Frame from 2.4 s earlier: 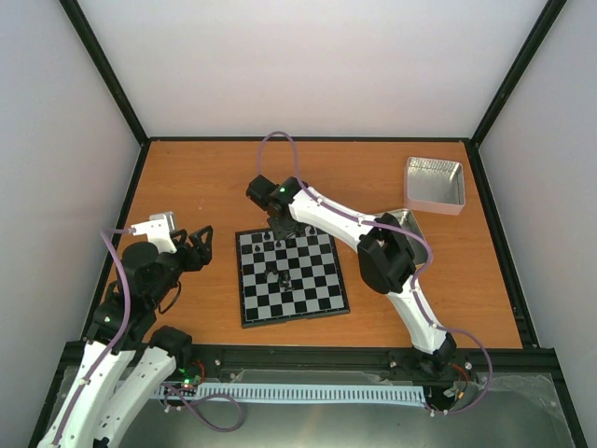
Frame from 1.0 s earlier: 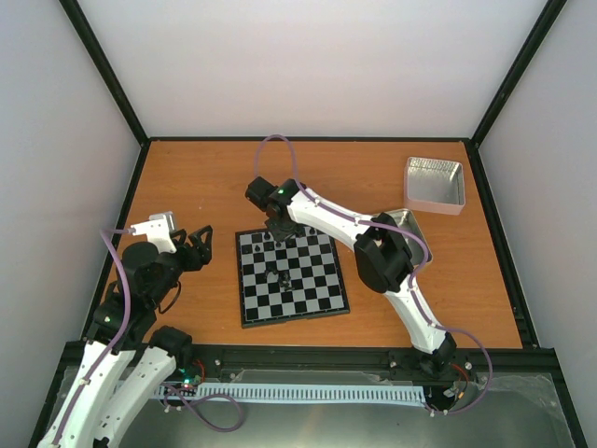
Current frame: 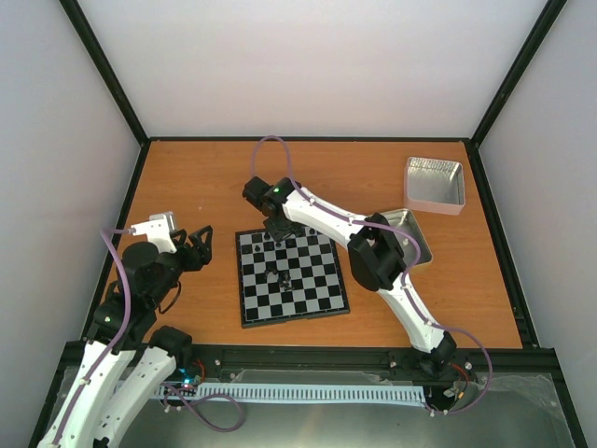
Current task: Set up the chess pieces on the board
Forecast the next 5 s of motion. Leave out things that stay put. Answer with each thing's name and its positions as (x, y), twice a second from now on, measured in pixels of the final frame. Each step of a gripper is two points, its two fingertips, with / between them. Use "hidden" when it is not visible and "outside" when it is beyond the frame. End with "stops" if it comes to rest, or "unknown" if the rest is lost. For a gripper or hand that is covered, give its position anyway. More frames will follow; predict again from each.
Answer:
left gripper: (211, 227)/(211, 254) (211, 227)/(211, 254) (212, 227)/(211, 254) (214, 228)/(213, 254) (227, 229)/(223, 252) (229, 229)/(225, 252) (230, 230)/(226, 253) (237, 238)/(231, 257) (243, 245)/(236, 262) (255, 253)/(249, 266) (270, 260)/(267, 268)
right gripper: (281, 236)/(290, 231) (283, 235)/(293, 231) (286, 234)/(295, 230) (294, 237)/(303, 234) (302, 280)/(308, 276) (285, 290)/(292, 283) (285, 290)/(291, 284) (285, 290)/(290, 284) (285, 289)/(289, 284) (280, 281)/(283, 277) (272, 269)/(274, 265)

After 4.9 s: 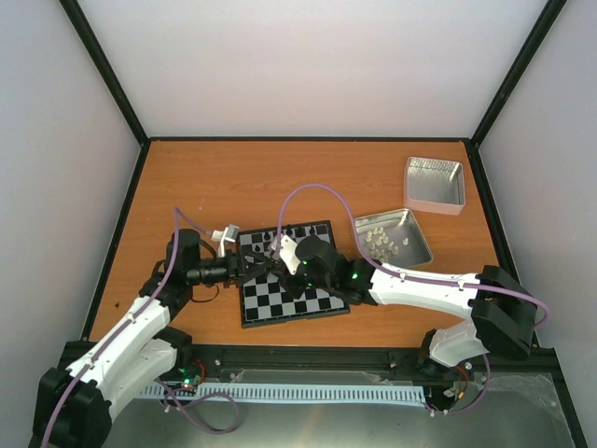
black chess piece: hidden hidden hidden (268, 253) (269, 245) (276, 241) (302, 230) hidden hidden hidden hidden
left gripper: (270, 259)/(267, 268) (275, 263)/(272, 270) (277, 265)/(274, 271) (269, 248)/(267, 255) (270, 240)/(268, 246) (269, 237)/(266, 248) (267, 234)/(258, 249) (253, 224)/(244, 244) (245, 226)/(238, 246) stops
right gripper: (272, 269)/(274, 265) (271, 269)/(272, 265) (270, 272)/(271, 267) (267, 256)/(269, 252) (268, 248)/(269, 244) (275, 243)/(276, 240) (304, 233)/(306, 229) (314, 234)/(318, 232) (318, 232)/(323, 230) stops

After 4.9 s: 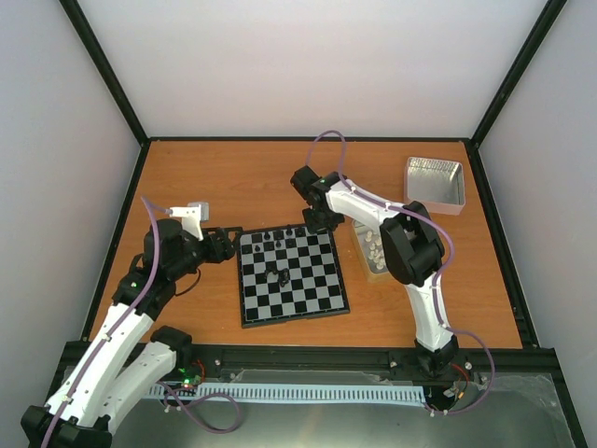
left gripper: (242, 228)/(236, 247) (242, 229)/(237, 247) (225, 227)/(224, 249) (213, 225)/(215, 250) stops
right gripper: (318, 230)/(325, 228) (316, 228)/(326, 226) (286, 263)/(295, 260) (275, 281)/(283, 278) (277, 284)/(284, 281) (278, 283)/(283, 280) (279, 276)/(283, 274) (289, 259)/(294, 257) (299, 244)/(304, 242) (298, 245)/(305, 243) (286, 282)/(293, 279)

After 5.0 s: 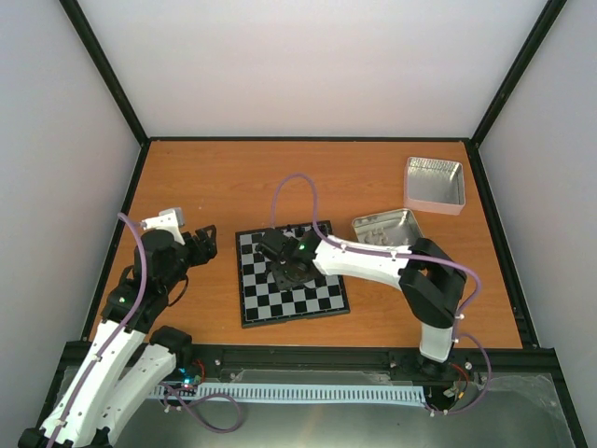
left gripper: (215, 226)/(216, 250) (215, 226)/(216, 250) (215, 226)/(216, 250) (215, 226)/(216, 250) (215, 226)/(217, 250) (223, 228)/(223, 250) (254, 241)/(253, 251) (271, 250)/(270, 254) (272, 254)/(271, 257) (269, 247)/(268, 250) (293, 240)/(291, 247)
right gripper: (285, 285)/(292, 282) (284, 289)/(292, 286) (284, 290)/(292, 287) (286, 290)/(292, 287) (288, 290)/(293, 287) (290, 289)/(295, 287) (280, 271)/(282, 268) (271, 263)/(273, 259) (266, 266)/(270, 260) (267, 270)/(274, 266) (329, 264)/(330, 255)

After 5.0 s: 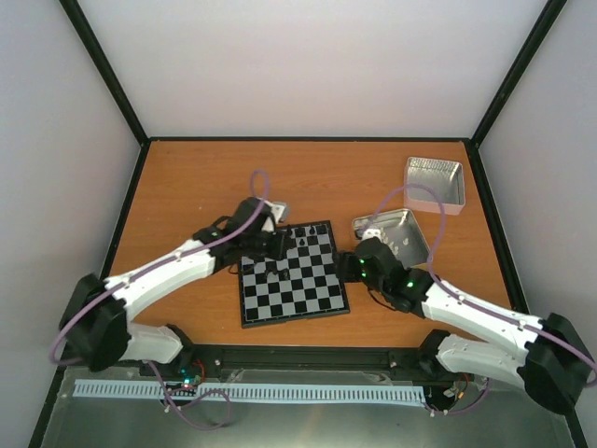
left gripper: (295, 240)/(293, 247) (317, 240)/(312, 246) (317, 239)/(312, 245) (317, 239)/(312, 244) (306, 243)/(300, 250) (275, 258)/(273, 268) (262, 255)/(260, 266) (249, 252)/(248, 264) (246, 251)/(244, 263) (262, 250)/(260, 260) (275, 244)/(272, 253)
right gripper: (334, 263)/(335, 254) (356, 267)/(359, 251) (356, 268)/(358, 252) (356, 269)/(358, 253) (341, 271)/(344, 256) (306, 274)/(309, 262) (290, 276)/(294, 267) (274, 279)/(280, 271) (271, 277)/(275, 273) (276, 278)/(279, 274) (271, 266)/(274, 262)

